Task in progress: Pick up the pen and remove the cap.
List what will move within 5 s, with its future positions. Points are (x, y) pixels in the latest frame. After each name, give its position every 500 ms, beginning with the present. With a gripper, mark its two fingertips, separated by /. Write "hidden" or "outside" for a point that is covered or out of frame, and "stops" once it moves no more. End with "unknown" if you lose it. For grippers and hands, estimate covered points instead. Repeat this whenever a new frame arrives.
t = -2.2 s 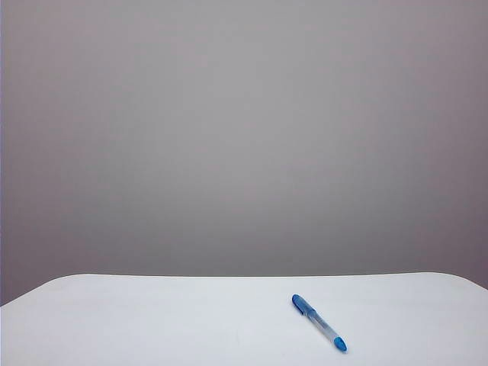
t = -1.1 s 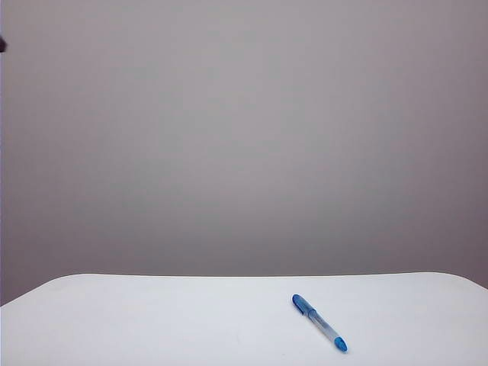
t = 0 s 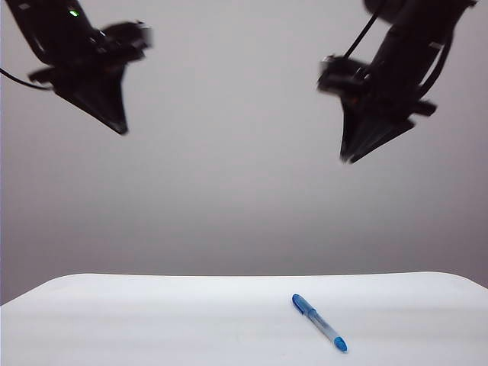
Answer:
blue pen: (320, 324) (320, 324) (320, 324) (320, 324) (315, 324) (303, 307) (287, 142) (279, 30) (264, 6) (255, 2) (246, 2)
clear and blue pen cap: (303, 306) (303, 306) (303, 306) (303, 306) (295, 307) (278, 291) (265, 130) (263, 21) hidden hidden hidden
robot's left gripper: (121, 129)/(123, 129) (140, 154)/(146, 154) (143, 148)/(156, 148) (142, 150)/(155, 149) (142, 150)/(155, 149) (144, 148)/(157, 147) (183, 103)/(204, 87) (199, 5)/outside outside outside outside
robot's right gripper: (341, 156)/(353, 158) (324, 237)/(356, 238) (311, 294)/(350, 292) (302, 328)/(341, 322) (303, 339)/(329, 333) (296, 333)/(300, 332) (281, 133)/(285, 135) (267, 4)/(271, 7) outside/(262, 1) outside outside

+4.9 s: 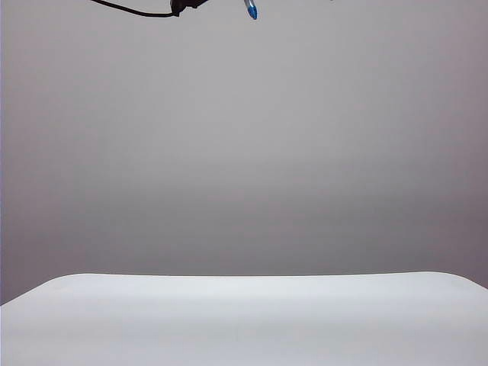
blue pen: (248, 2) (242, 2) (241, 2) (243, 2) (245, 2) (244, 2) (246, 2) (248, 3) (235, 47) (216, 220) (204, 293)
robot's left gripper: outside outside outside outside outside outside outside outside outside outside (129, 65)/(132, 62)
robot's right gripper: outside outside outside outside/(254, 1) outside outside outside/(236, 4) (239, 9)/(243, 14) (251, 56)/(252, 57) (252, 54)/(253, 55) (259, 58)/(261, 59)

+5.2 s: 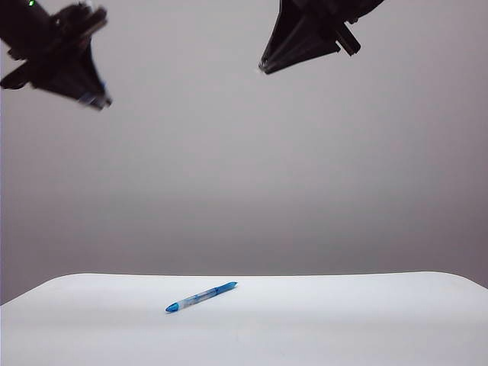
clear and blue pen cap: (93, 92) (75, 165) (81, 234) (118, 260) (132, 271) (104, 292) (118, 318) (136, 344) stops
robot's left gripper: (102, 108)/(106, 106) (75, 181)/(80, 180) (81, 250)/(86, 250) (91, 297)/(121, 298) (108, 296)/(146, 285) (91, 308)/(119, 307) (78, 321)/(126, 316) (56, 242)/(106, 245) (0, 153)/(55, 149) outside outside
robot's right gripper: (263, 65)/(264, 67) (269, 133)/(271, 134) (268, 137)/(270, 138) (269, 137)/(270, 138) (270, 140)/(271, 141) (270, 140)/(271, 141) (269, 141)/(271, 142) (270, 142)/(272, 143) (290, 123)/(292, 125) outside outside/(455, 1)

